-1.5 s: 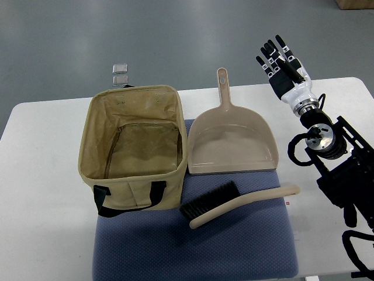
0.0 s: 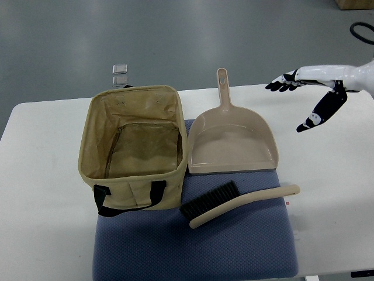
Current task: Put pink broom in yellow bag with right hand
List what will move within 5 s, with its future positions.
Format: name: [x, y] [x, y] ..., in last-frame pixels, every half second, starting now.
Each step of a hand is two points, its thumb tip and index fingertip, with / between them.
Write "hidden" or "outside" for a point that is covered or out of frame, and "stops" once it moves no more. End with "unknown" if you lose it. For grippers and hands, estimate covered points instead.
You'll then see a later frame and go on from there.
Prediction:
pink broom with black bristles: [235, 203] [235, 203] [235, 203] [235, 203] [235, 203] [235, 200] [245, 172] [260, 106] [226, 60] [163, 88] [139, 119]
black and white robot hand: [297, 131]/[268, 87] [285, 180]/[253, 140] [273, 202]/[247, 168] [267, 206]/[247, 181] [264, 203]/[249, 188] [262, 196]/[253, 186] [273, 164]/[263, 154] [293, 99]/[283, 89] [262, 51]/[252, 40] [198, 73]/[187, 65] [170, 99]/[160, 93]

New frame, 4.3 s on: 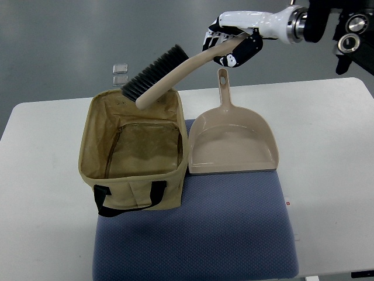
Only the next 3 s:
pink broom with black bristles: [178, 71] [140, 113] [137, 127] [136, 140] [142, 146] stops
black and white robot hand: [214, 59]/[203, 50] [172, 95]/[162, 88] [168, 107]/[157, 100] [166, 118]/[150, 107] [184, 120]/[153, 87] [226, 86]/[210, 57] [268, 52]/[266, 28]

